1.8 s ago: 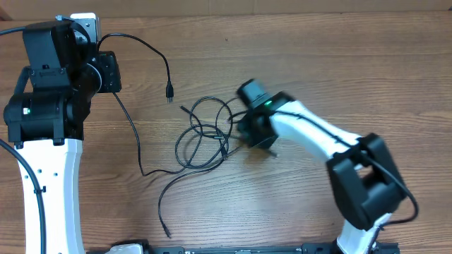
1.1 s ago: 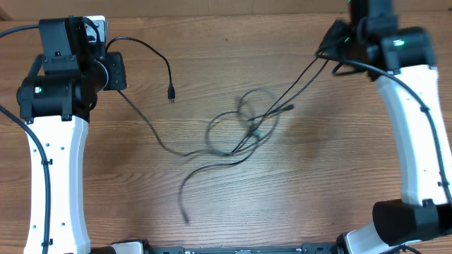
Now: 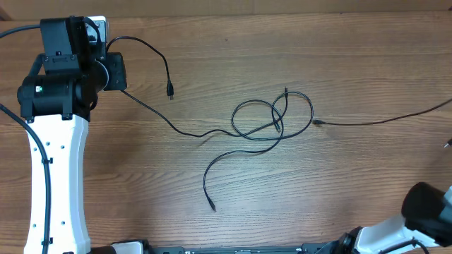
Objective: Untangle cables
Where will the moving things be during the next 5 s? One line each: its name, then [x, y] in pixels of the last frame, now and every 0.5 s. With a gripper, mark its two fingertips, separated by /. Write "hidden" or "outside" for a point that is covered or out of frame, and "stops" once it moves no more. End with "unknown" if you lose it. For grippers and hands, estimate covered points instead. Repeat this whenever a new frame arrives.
long black cable: [417, 116] [415, 113] [414, 109] [411, 109] [407, 123] stops
black cable with wide USB plug: [178, 97] [181, 98] [184, 98] [187, 99] [188, 98] [188, 98] [196, 102] [191, 105] [193, 106] stops
robot's left gripper: [111, 65]/[111, 65] [111, 66]/[112, 66] [116, 66]/[116, 66] [131, 66]/[131, 65] [134, 66]/[134, 65] [134, 64]/[134, 64] [149, 70]/[150, 70] [126, 72]/[134, 72] [111, 73]/[155, 78] [123, 74]/[166, 81] [124, 72]/[167, 80]
robot's right gripper: outside outside outside outside outside [426, 22]/outside [353, 42]/[388, 57] [283, 59]/[319, 62] [276, 70]/[312, 74] [265, 127]/[305, 121] [261, 147]/[298, 154]

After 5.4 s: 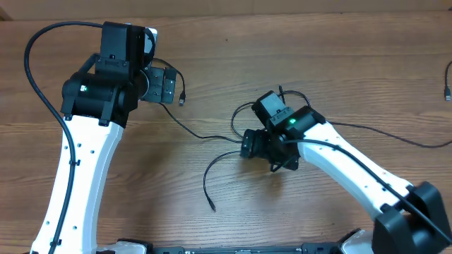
black cable with slim plugs: [258, 135] [258, 135] [258, 135] [258, 135] [259, 134] [260, 131] [248, 107] [258, 70] [304, 49] [344, 53] [371, 63]
black cable with wide USB plug: [195, 106] [195, 106] [195, 106] [195, 106] [195, 106] [195, 106] [192, 102] [193, 97] [199, 90] [204, 87] [207, 88]
robot's left gripper: [124, 72]/[167, 79] [124, 72]/[167, 79] [124, 72]/[167, 79] [125, 72]/[168, 80] [126, 72]/[169, 80] [126, 72]/[169, 80] [126, 71]/[169, 78] [132, 71]/[174, 78] [140, 68]/[181, 76] [142, 66]/[182, 74] [142, 66]/[183, 73]
robot's right gripper: [245, 153]/[278, 162] [235, 130]/[254, 159] [227, 146]/[242, 173] [233, 143]/[246, 168] [240, 151]/[245, 160] [242, 152]/[242, 152] [249, 117]/[249, 117] [267, 46]/[267, 46] outside outside outside

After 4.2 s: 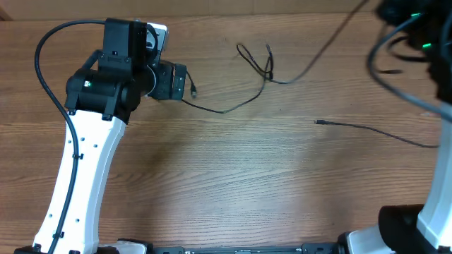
black cable with slim plugs: [328, 47] [355, 57] [382, 67] [392, 72] stops
robot's left gripper: [140, 68]/[181, 76] [142, 66]/[183, 74] [142, 65]/[183, 71] [142, 66]/[183, 70] [143, 67]/[184, 70] [141, 74]/[182, 80] [110, 79]/[156, 84] stops
robot's right gripper: outside outside outside [422, 23]/outside outside [308, 41]/[348, 50] [240, 95]/[273, 108] [199, 103]/[219, 131] [201, 109]/[214, 139] [218, 106]/[223, 117] [213, 80]/[213, 80]

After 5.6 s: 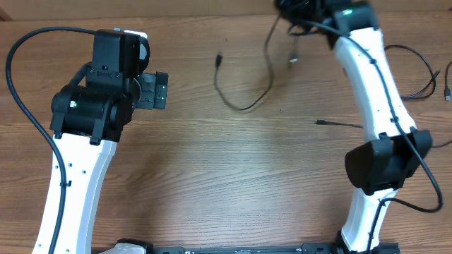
black cable with wide USB plug: [257, 67] [307, 67] [334, 67] [326, 66] [318, 64] [311, 62] [306, 60] stops
robot's left gripper: [110, 77]/[156, 83] [114, 77]/[159, 83] [116, 76]/[161, 83] [117, 74]/[162, 80] [117, 75]/[163, 80] [118, 74]/[163, 78] [118, 71]/[163, 76] [96, 94]/[147, 98] [59, 177]/[117, 175] [94, 165]/[138, 156] [113, 153]/[153, 146]
robot's right gripper: [279, 2]/[279, 2] outside [366, 3]/[366, 3] [330, 25]/[331, 25] [302, 15]/[314, 17] [312, 12]/[343, 18] [332, 2]/[375, 7] [369, 41]/[422, 52] [422, 134]/outside [366, 162]/[411, 176] [330, 146]/[366, 155]

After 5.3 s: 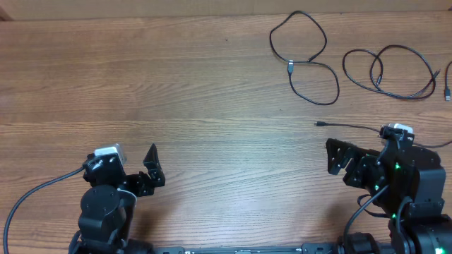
robot's left gripper: [113, 152]/[153, 146] [113, 155]/[154, 148] [114, 161]/[154, 155] stops
robot's right gripper: [329, 142]/[365, 150] [329, 139]/[365, 148] [328, 138]/[368, 138] [328, 136]/[372, 127] [328, 140]/[371, 130] [329, 140]/[373, 129] [346, 132]/[390, 129] [337, 138]/[373, 137] [332, 140]/[367, 141] [331, 142]/[365, 144] [332, 142]/[365, 145]

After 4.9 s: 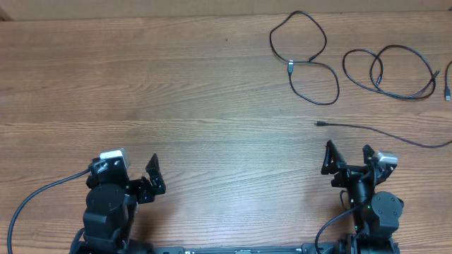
robot's left gripper: [115, 162]/[155, 156] [115, 162]/[155, 156] [115, 162]/[155, 156] [115, 162]/[155, 156] [115, 162]/[155, 156] [115, 162]/[155, 156] [115, 162]/[155, 156] [115, 162]/[155, 156] [96, 134]/[141, 133] [106, 131]/[155, 148] [111, 145]/[159, 163]
robot's right gripper: [331, 142]/[364, 145] [336, 140]/[369, 145] [335, 141]/[371, 144] [337, 141]/[374, 144] stops

